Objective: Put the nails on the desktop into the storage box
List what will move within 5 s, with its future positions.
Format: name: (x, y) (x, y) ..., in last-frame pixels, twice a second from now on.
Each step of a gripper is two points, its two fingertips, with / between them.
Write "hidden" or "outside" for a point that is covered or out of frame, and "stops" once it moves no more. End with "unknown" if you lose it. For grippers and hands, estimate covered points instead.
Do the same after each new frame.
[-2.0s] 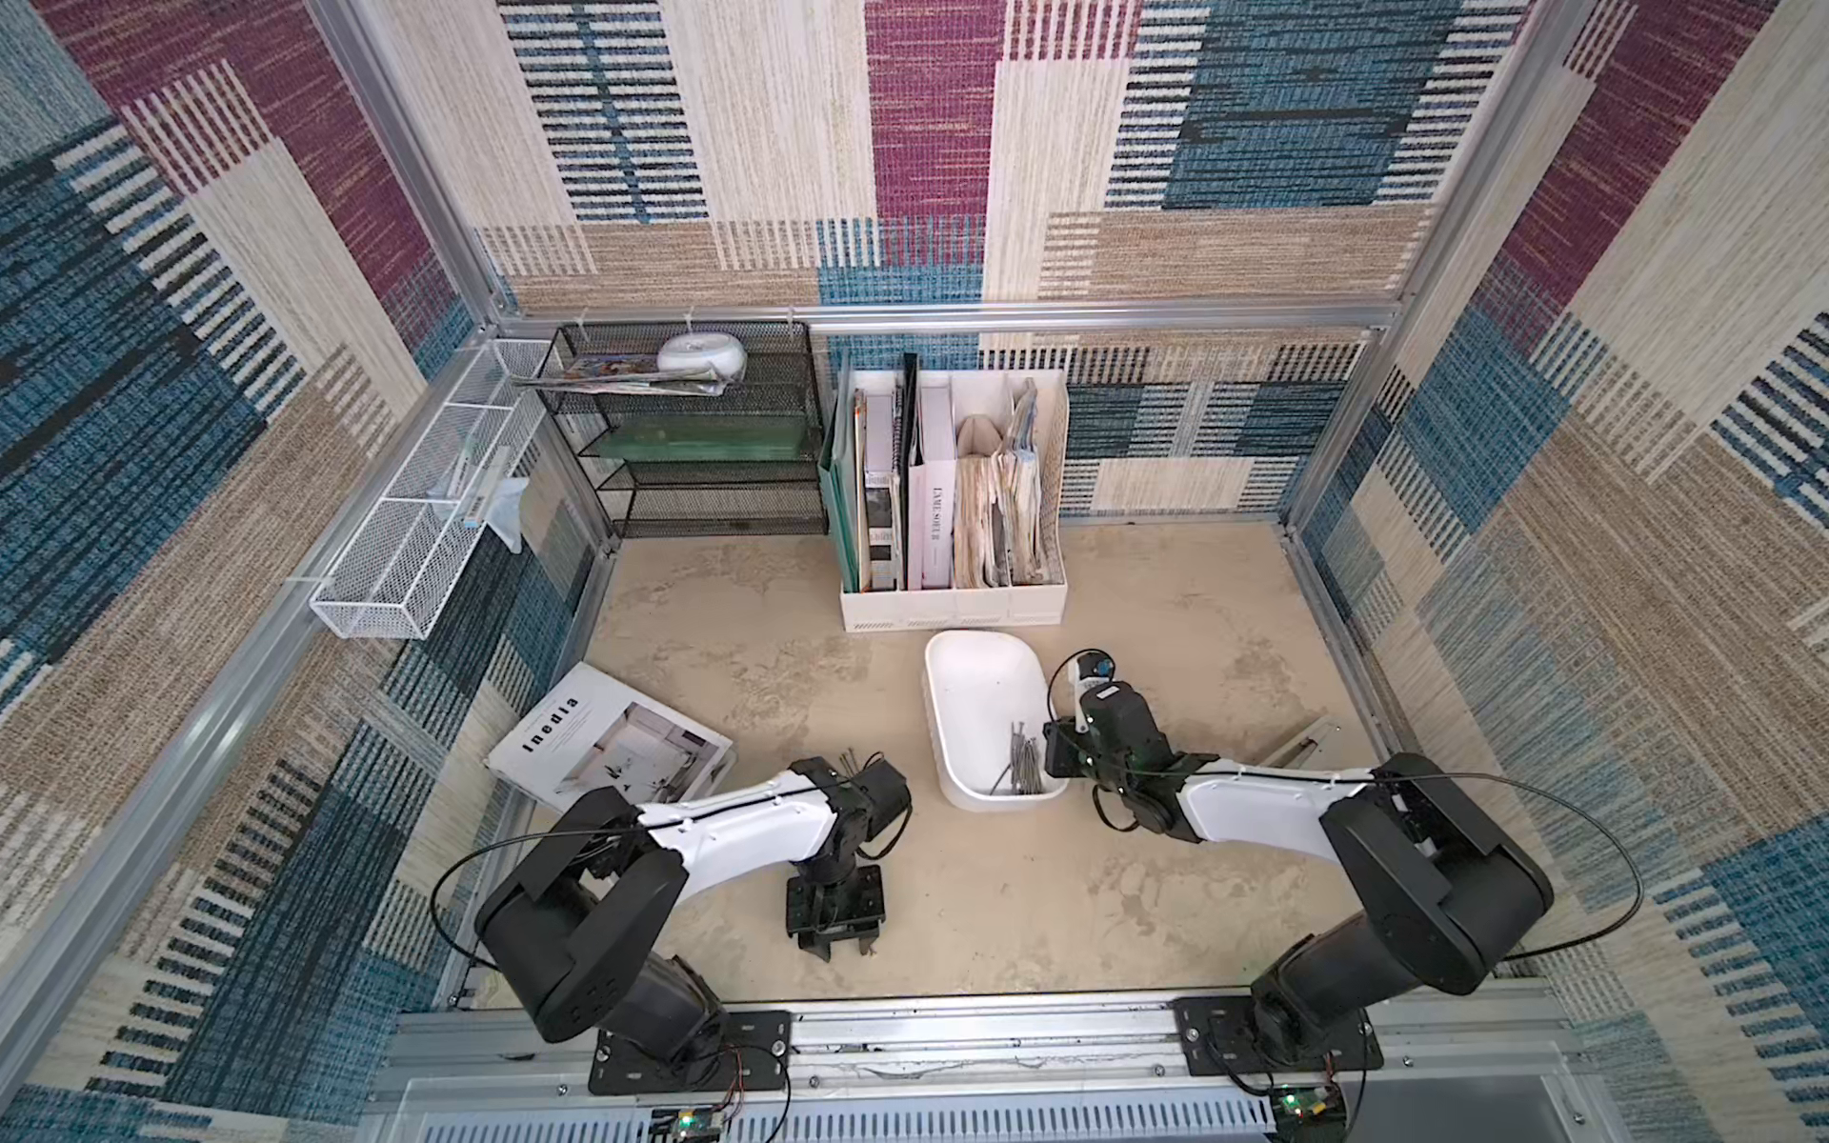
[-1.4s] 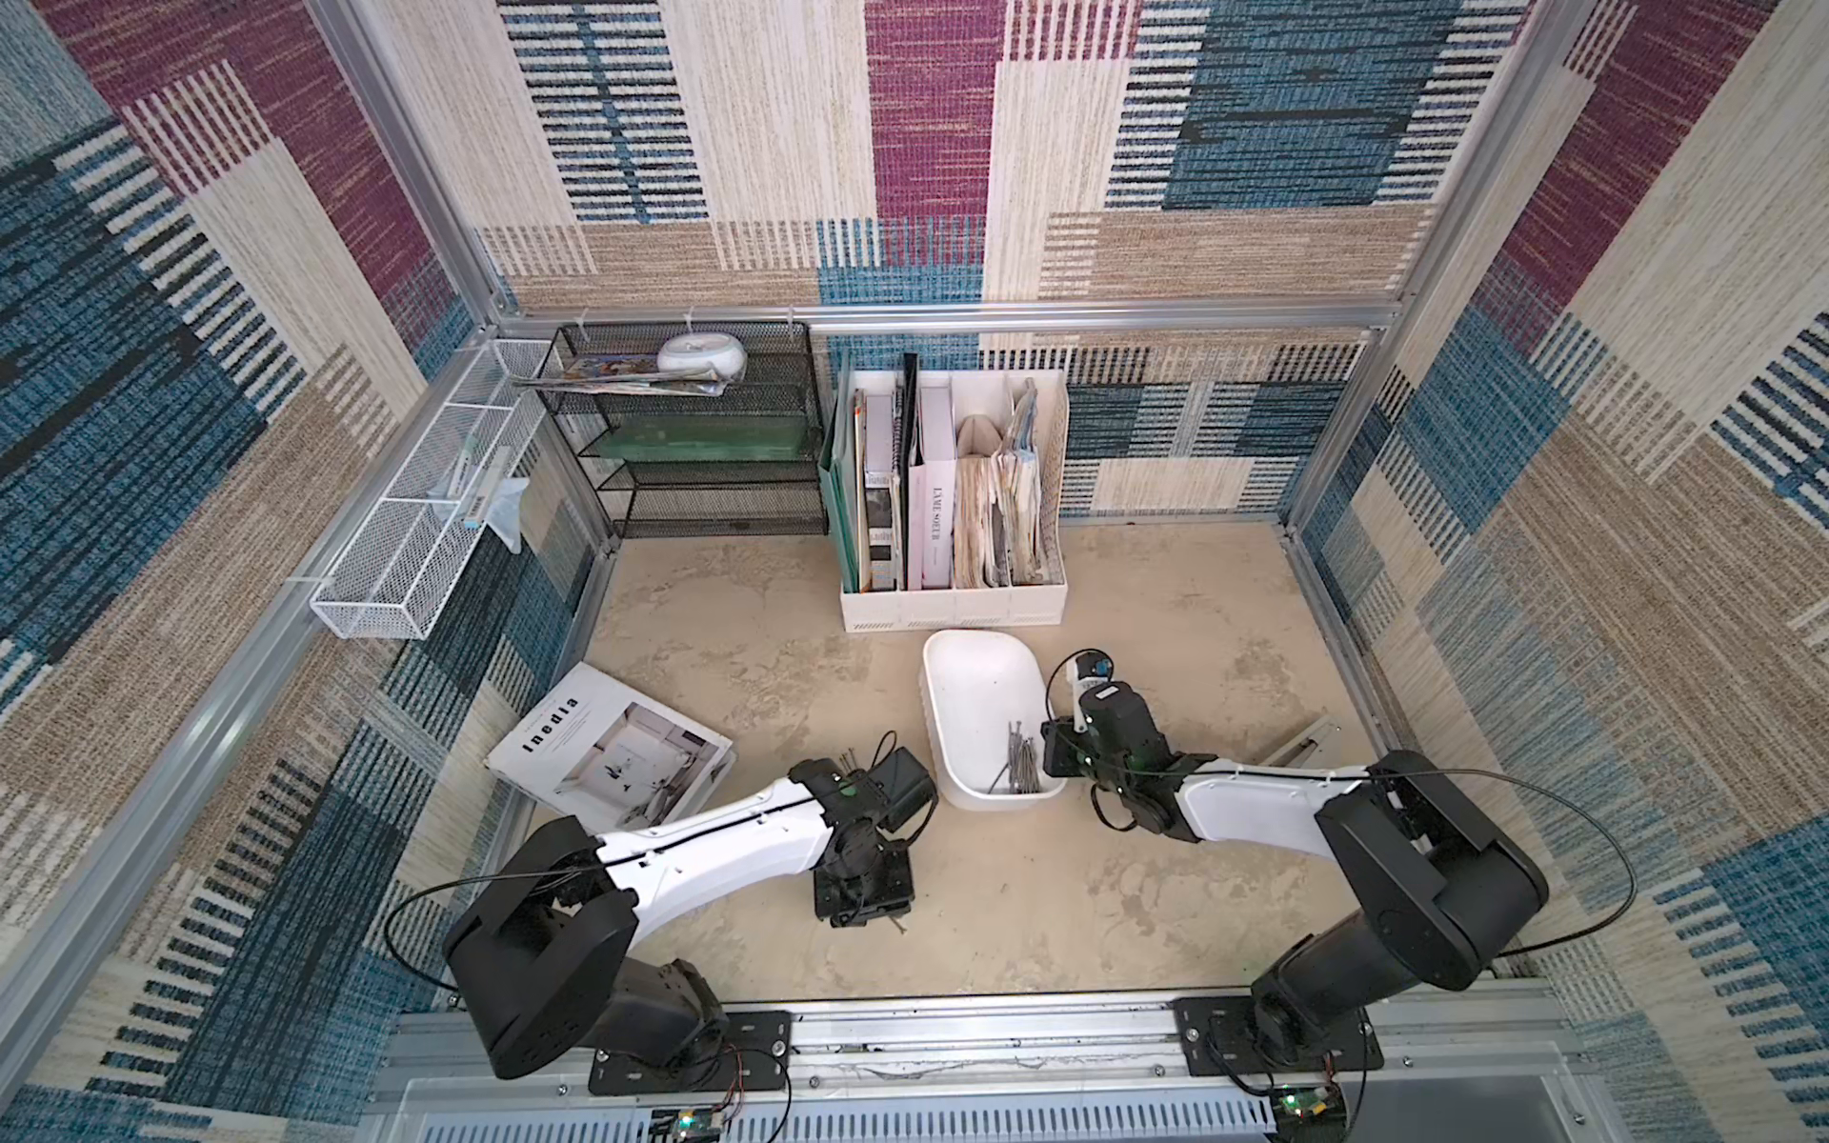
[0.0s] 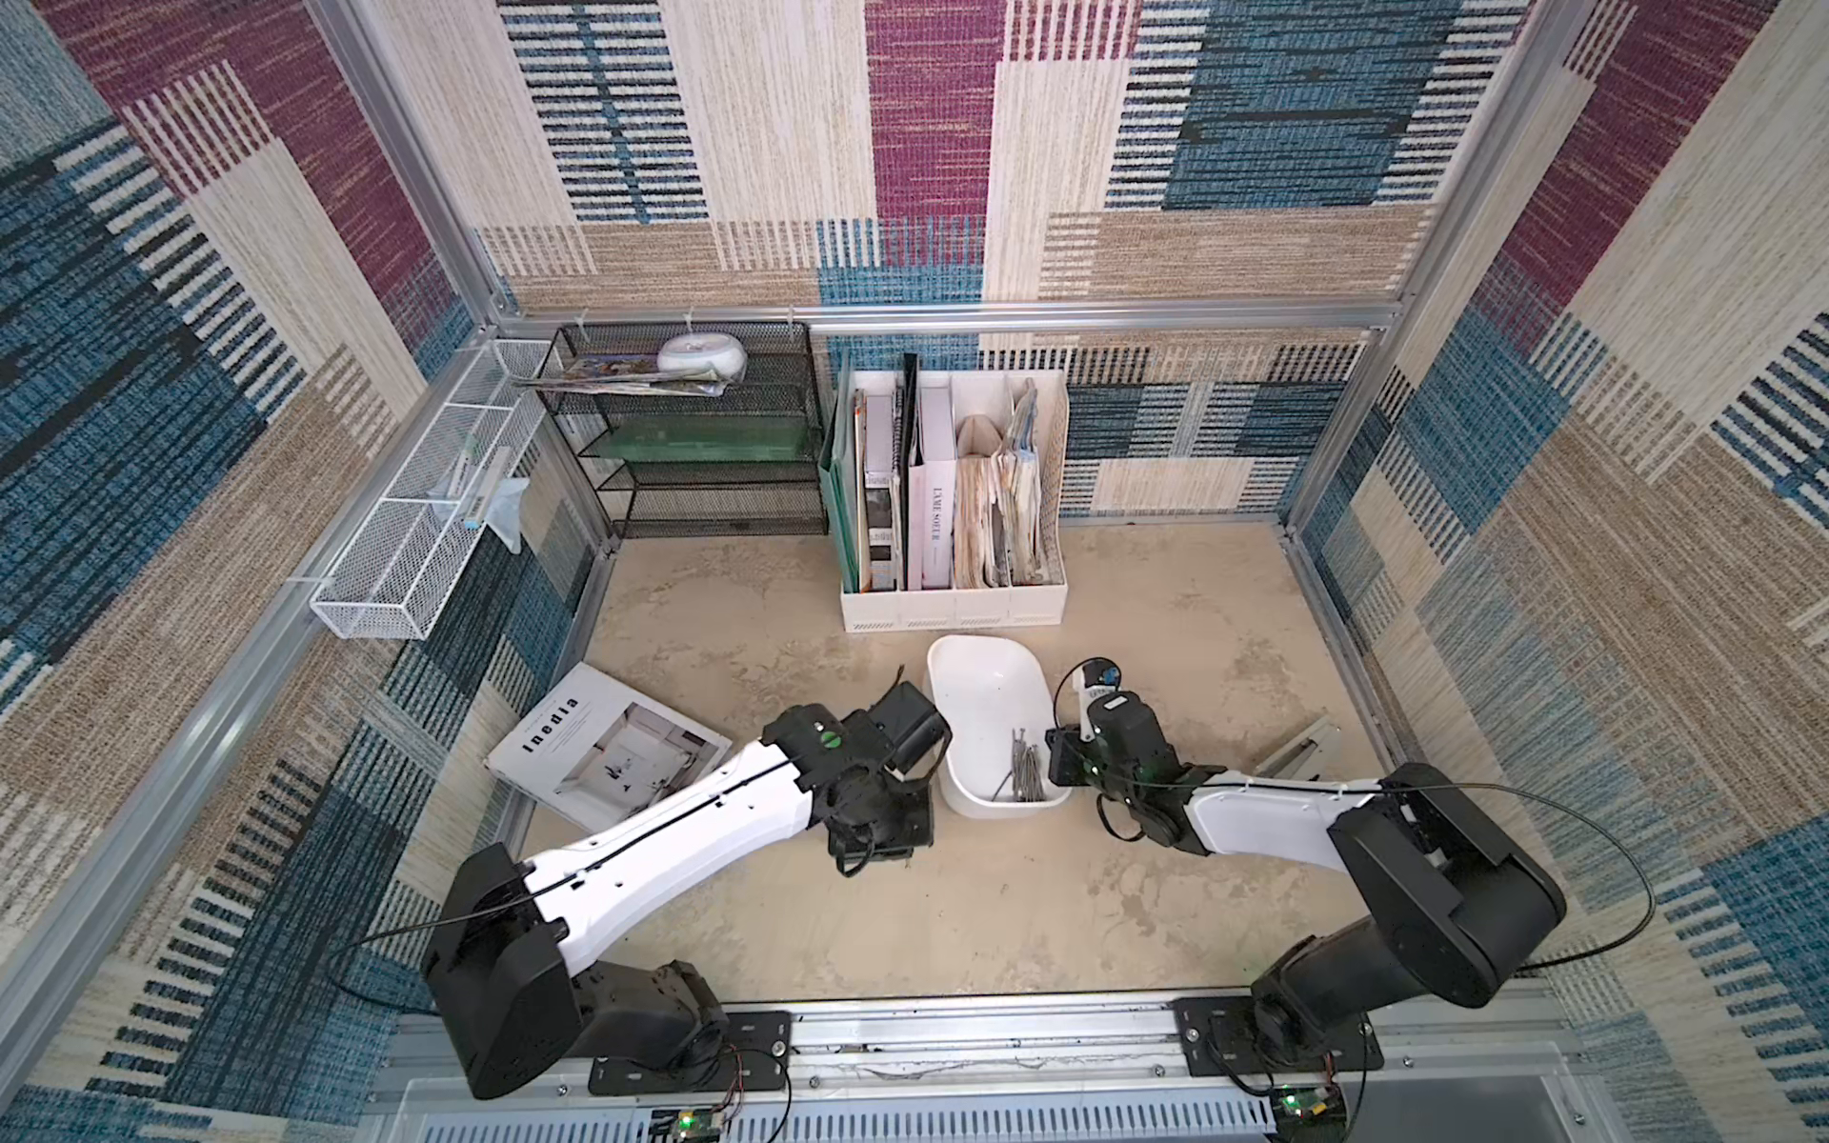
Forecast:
grey metal nail: hidden (843, 803) (843, 803) (843, 803) (843, 803) (842, 803) (881, 793) (950, 777) (1009, 765) stops
left gripper: (874, 854)/(886, 854) (986, 732)/(997, 732) (1003, 757)/(1015, 760) (922, 761)/(955, 760) (852, 776)/(885, 773) (827, 801)/(849, 801) (872, 790)/(883, 790) (939, 770)/(951, 770) (986, 750)/(1001, 749) (897, 744)/(930, 733) (832, 762)/(861, 754)

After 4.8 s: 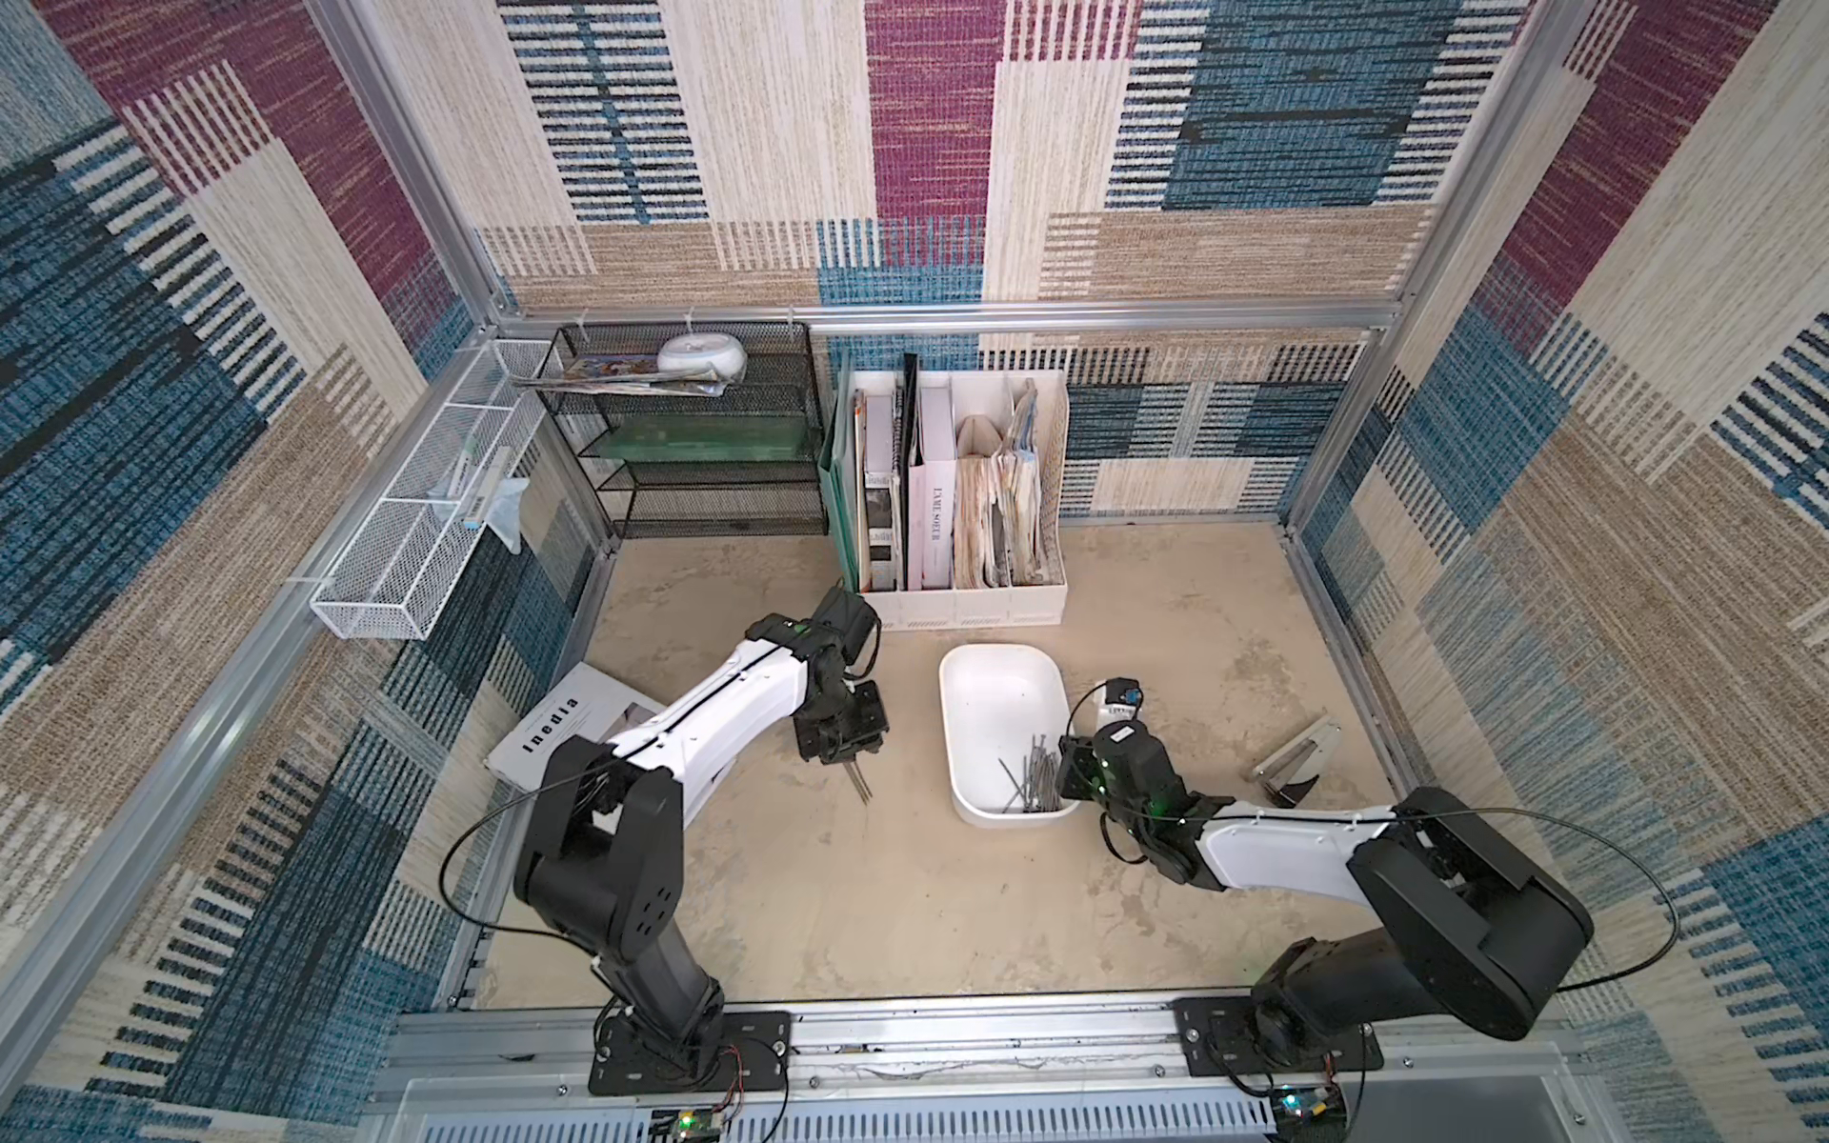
grey metal nail: (860, 772) (860, 772) (860, 772) (860, 769) (880, 749) hidden (1032, 766) stops
grey metal nail: (852, 777) (852, 777) (852, 777) (829, 800) (819, 843) (826, 886) (869, 912) (906, 917) hidden hidden hidden
grey metal nail: (855, 777) (855, 777) (855, 777) (821, 813) (819, 861) (843, 906) (889, 917) (917, 914) stops
left gripper: (829, 763)/(860, 754) (837, 760)/(863, 754) (846, 766)/(857, 763) (848, 760)/(860, 757) (891, 737)/(903, 735) (1000, 734)/(1015, 737) (900, 786)/(929, 792) (872, 906)/(906, 903) (886, 909)/(917, 903) (889, 912)/(917, 906) (909, 906)/(920, 903)

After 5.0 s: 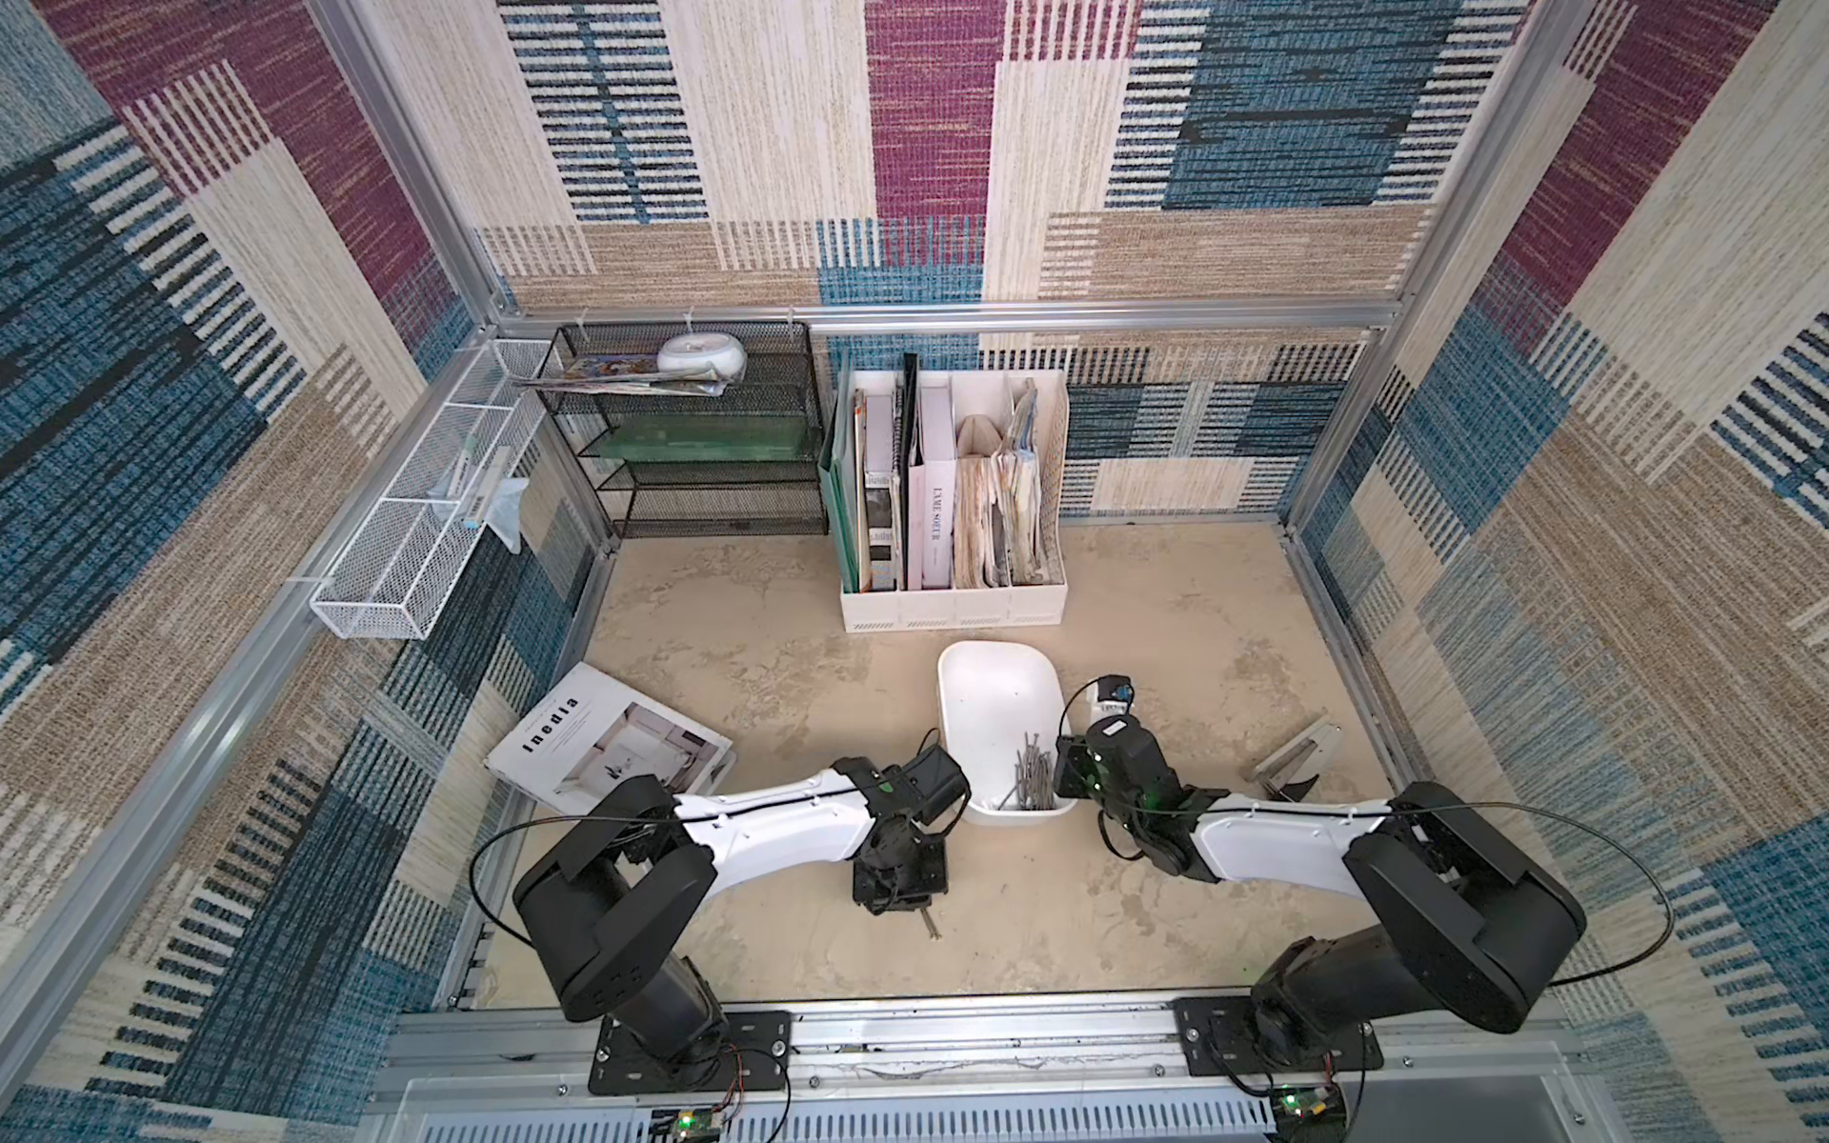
grey metal nail: (923, 912) (907, 912) (905, 894) (897, 893) (889, 894) (891, 894) (889, 894) (889, 894) (889, 894) (883, 897) (877, 906)
left gripper: (909, 906)/(920, 903) (894, 904)/(906, 901) (886, 885)/(898, 885) (880, 875)/(891, 875) (890, 850)/(901, 850) (968, 758)/(979, 756) (982, 750)/(1008, 748) (949, 768)/(978, 766) (866, 880)/(897, 880) (872, 897)/(897, 897) (874, 903)/(886, 903)

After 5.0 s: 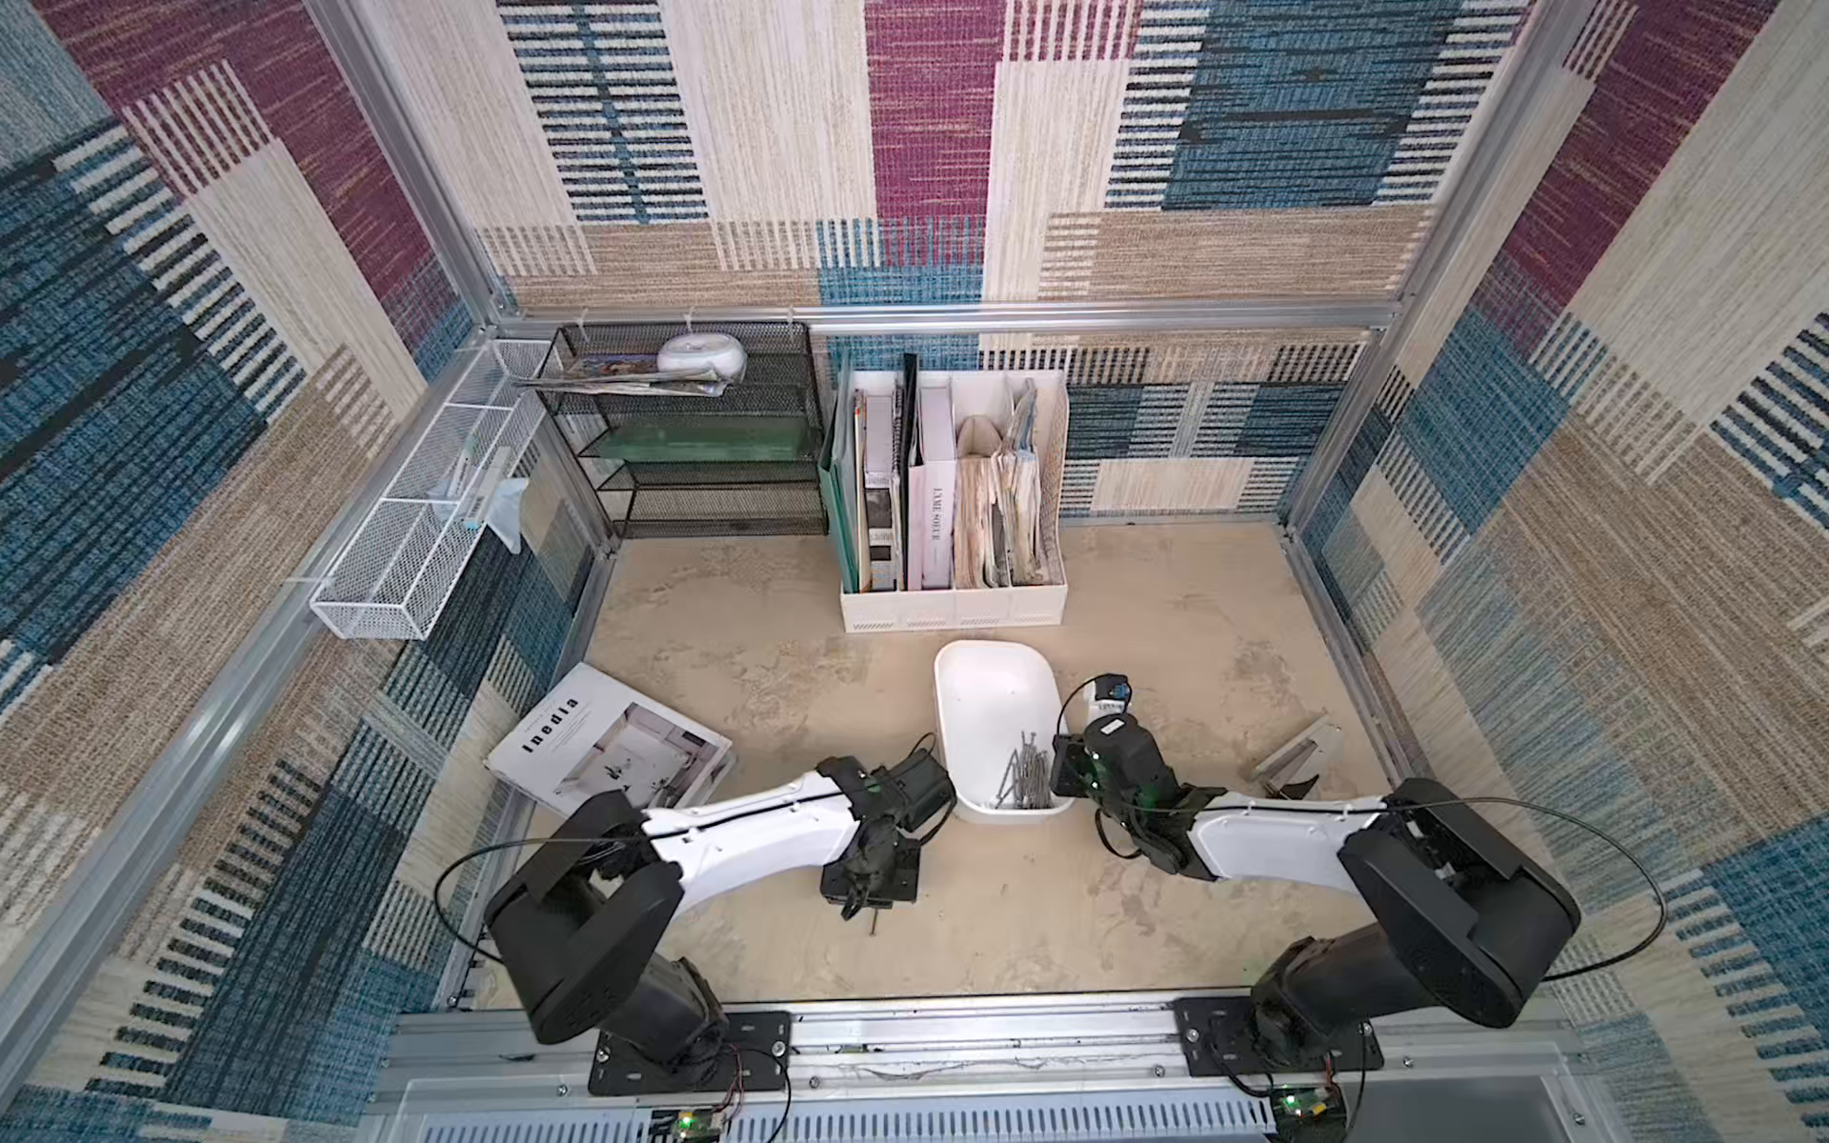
grey metal nail: (877, 906) hidden hidden (1000, 783) (1020, 792) (1007, 785) (994, 778) stops
left gripper: (874, 903)/(886, 903) (960, 787)/(972, 789) (994, 763)/(1009, 766) (980, 757)/(1012, 757) (892, 797)/(923, 797) (895, 803)/(926, 803) (898, 808)/(930, 808) (893, 818)/(924, 818) (874, 834)/(906, 834) (834, 852)/(865, 852) (822, 857)/(853, 857)

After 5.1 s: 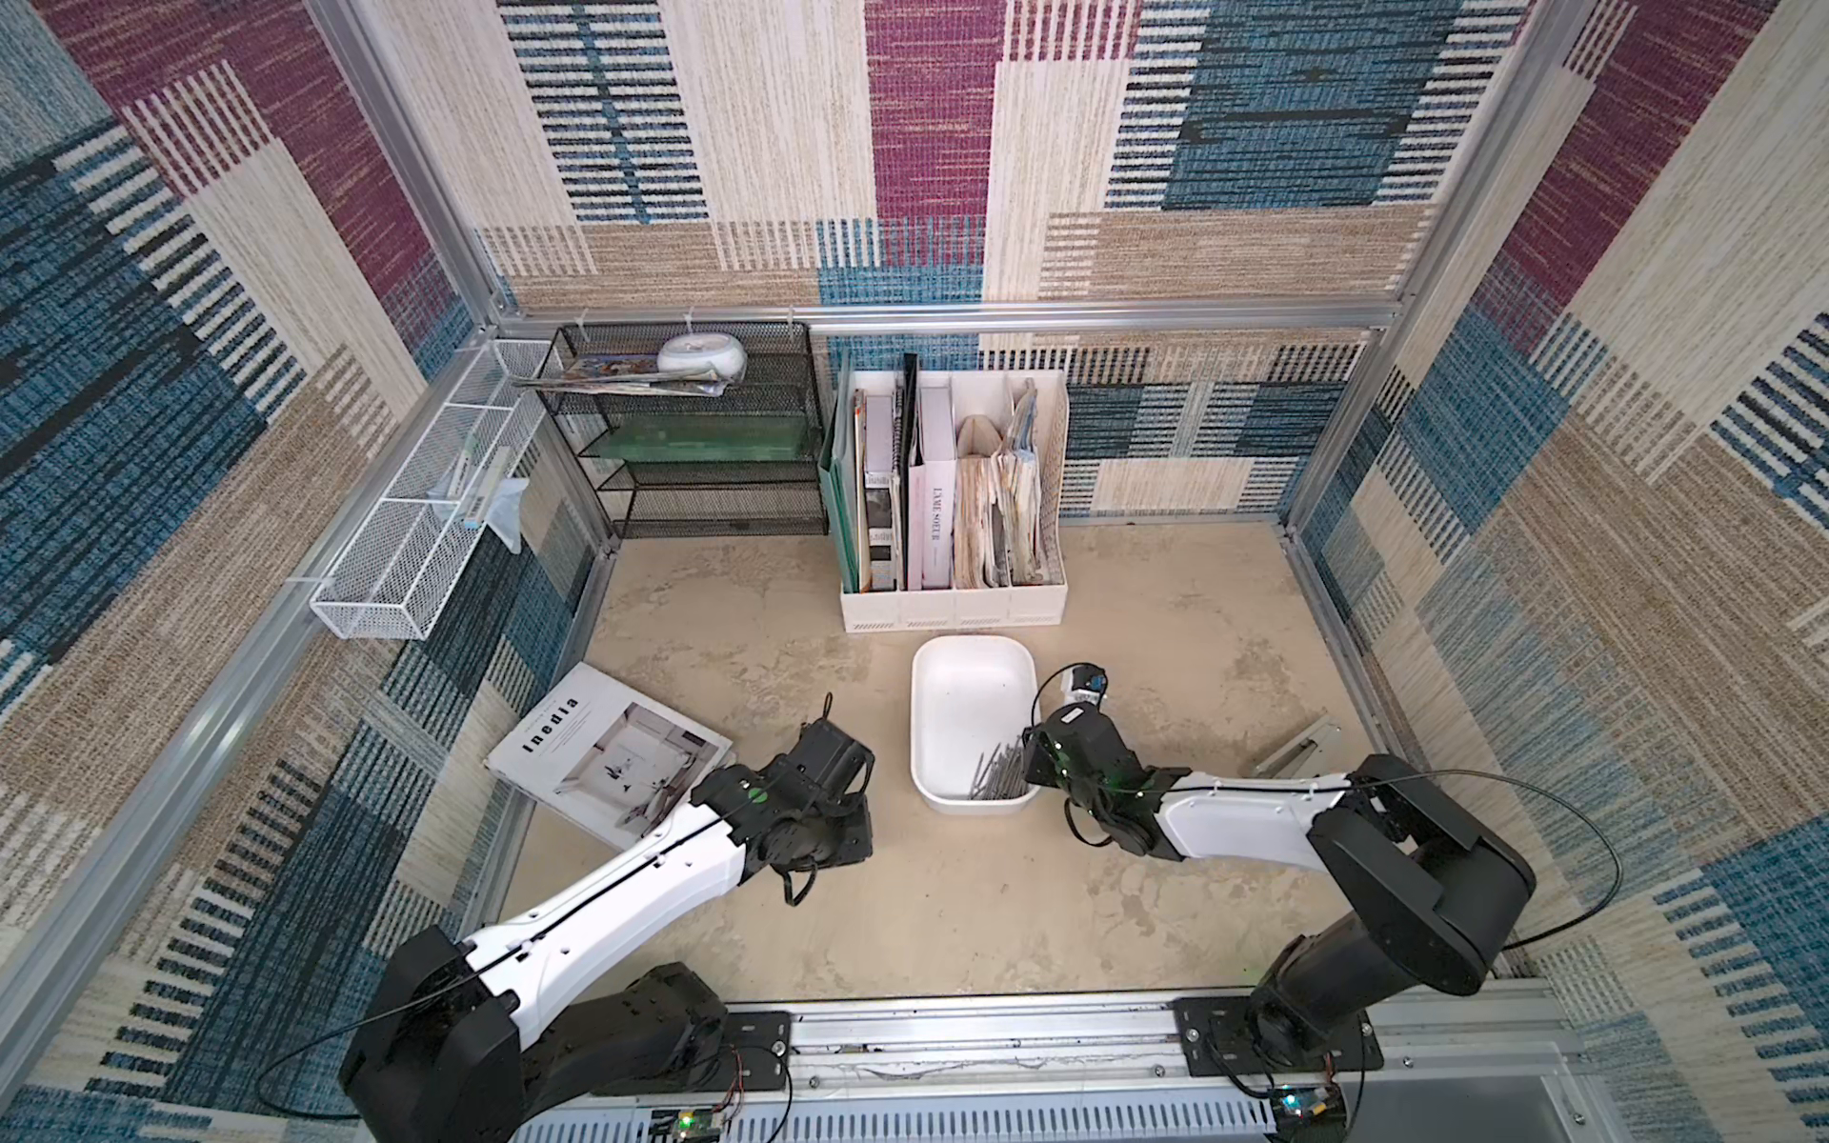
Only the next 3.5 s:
left gripper: (820, 857)/(852, 857) (802, 843)/(836, 841) (710, 767)/(769, 767) (662, 732)/(734, 737) (673, 715)/(751, 715) (683, 697)/(769, 694) stops
right gripper: (1023, 752)/(1034, 754) (1040, 735)/(1066, 735) (1160, 702)/(1232, 708) (1213, 709)/(1323, 737) (1200, 690)/(1301, 710) (1195, 672)/(1289, 686) stops

